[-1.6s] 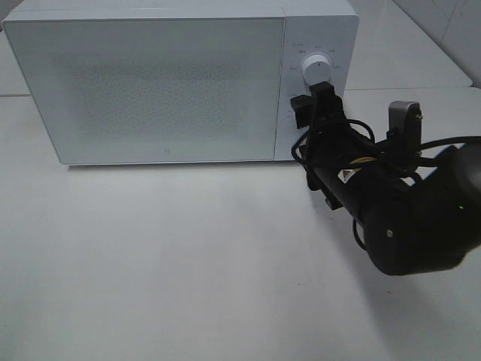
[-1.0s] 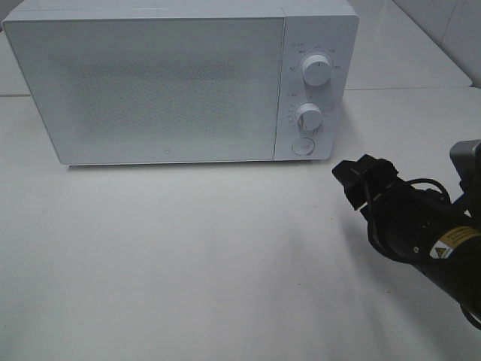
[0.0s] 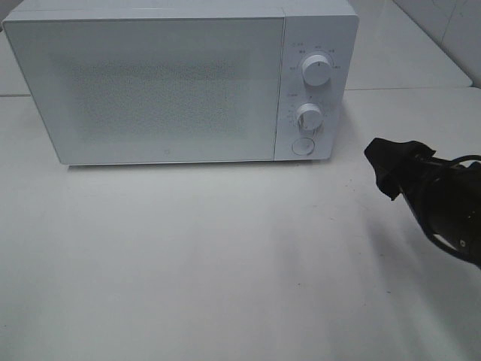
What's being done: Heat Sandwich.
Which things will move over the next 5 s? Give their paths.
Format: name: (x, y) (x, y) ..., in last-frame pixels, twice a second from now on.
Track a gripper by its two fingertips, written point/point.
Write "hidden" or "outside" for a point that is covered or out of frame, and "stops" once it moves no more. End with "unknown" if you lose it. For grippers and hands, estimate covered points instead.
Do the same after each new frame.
black robot gripper: (374, 149)/(386, 158) (371, 106)/(382, 113) (367, 63)/(379, 68) (365, 38)/(377, 41) outside outside outside outside outside outside outside

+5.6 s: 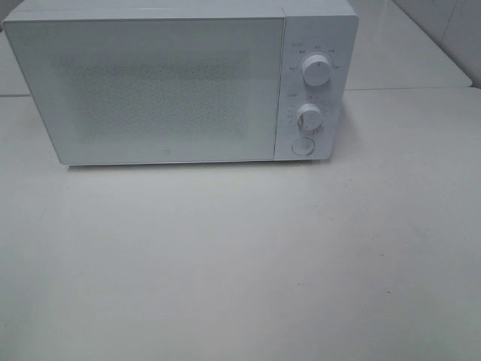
black robot gripper: outside outside outside outside outside outside outside (398, 123)/(405, 121) (375, 133)/(381, 132) (336, 150)/(342, 149) (304, 161)/(310, 161)

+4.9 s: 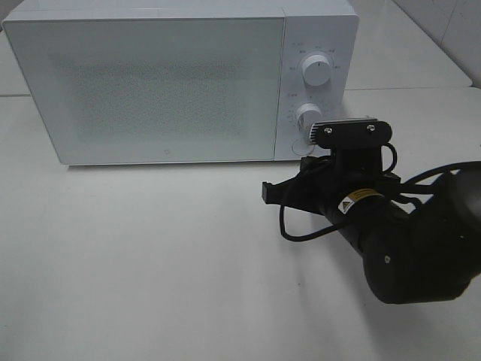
white microwave door: (154, 92) (154, 92) (154, 92) (154, 92) (154, 92) (154, 92) (154, 96) (133, 123) (102, 154) (87, 163) (86, 163)
black robot gripper: (304, 163)/(310, 163) (303, 152)/(309, 152) (303, 148)/(308, 148) (301, 148)/(306, 148) (301, 147)/(306, 148) (301, 145)/(305, 149) (302, 144)/(304, 148) (303, 143)/(303, 148) (303, 143)/(303, 148) (302, 142)/(305, 146) (310, 143)/(314, 146)

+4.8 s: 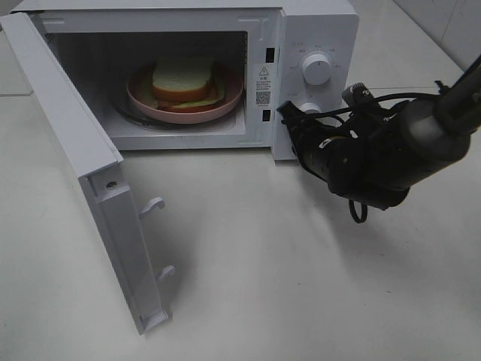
black robot gripper: (302, 140)/(306, 144) (321, 147)/(326, 149) (340, 153)/(346, 155) (365, 159)/(373, 158) (388, 168)/(400, 155) (390, 173)/(399, 143) (384, 166)/(385, 129) (340, 153)/(337, 116) (263, 131)/(258, 97) (231, 120)/(228, 89) (218, 116)/(216, 86)

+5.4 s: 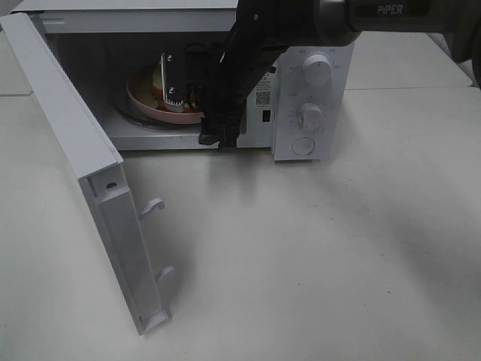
pink plate: (185, 93) (185, 93) (184, 93) (182, 91) (182, 91) (184, 96) (184, 96) (184, 98) (183, 103) (181, 110) (165, 108)
sandwich: (184, 85) (184, 85) (184, 85) (181, 83) (180, 84) (181, 89) (181, 89) (181, 91) (180, 96) (177, 103) (161, 100)
black robot gripper: (208, 112)/(207, 83) (209, 112)/(210, 83) (210, 114)/(212, 87) (206, 115)/(209, 94) (203, 119)/(205, 110) (202, 122)/(204, 116) (202, 122)/(204, 116) (204, 123)/(204, 117) (205, 127)/(204, 121) (205, 131)/(204, 125) (195, 130)/(193, 123)

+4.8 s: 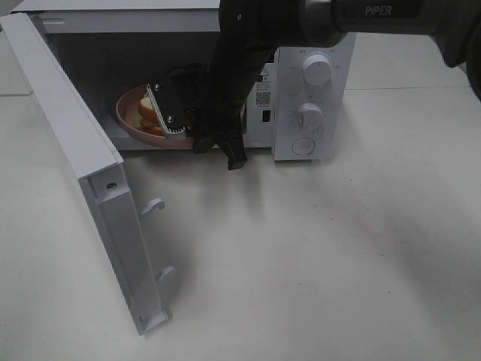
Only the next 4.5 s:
pink plate: (180, 114) (143, 99) (144, 105) (174, 129) (229, 165) (288, 183) (345, 191) (406, 180) (472, 150) hidden
sandwich: (175, 108) (140, 89) (141, 96) (172, 119) (225, 156) (282, 172) (339, 178) (403, 165) (470, 138) hidden
black robot gripper: (204, 135)/(203, 129) (180, 121)/(178, 114) (189, 129)/(186, 123) (228, 157)/(225, 150) (292, 197)/(289, 190) (359, 218)/(355, 210) (422, 227)/(418, 218) (470, 211)/(468, 202) (479, 171)/(479, 163) (479, 144)/(479, 140)

